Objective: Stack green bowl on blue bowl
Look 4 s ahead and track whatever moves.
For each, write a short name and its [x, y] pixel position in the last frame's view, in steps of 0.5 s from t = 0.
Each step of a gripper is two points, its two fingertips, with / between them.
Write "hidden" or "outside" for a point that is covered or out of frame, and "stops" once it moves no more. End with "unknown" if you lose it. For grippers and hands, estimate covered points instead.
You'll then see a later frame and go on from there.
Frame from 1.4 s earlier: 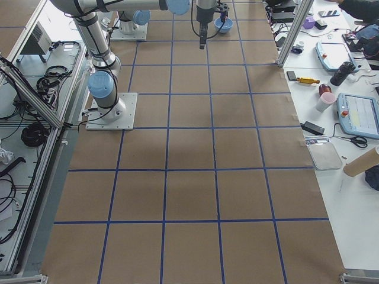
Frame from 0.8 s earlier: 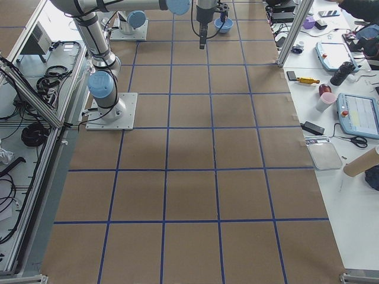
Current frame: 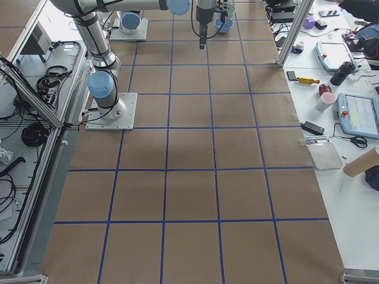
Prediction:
green bowl: [227, 10] [226, 15] [225, 18] [224, 22] stops
right gripper: [226, 7]/[226, 5] [226, 13]/[226, 11] [225, 16]/[225, 13] [224, 18]/[224, 15] outside outside outside outside outside

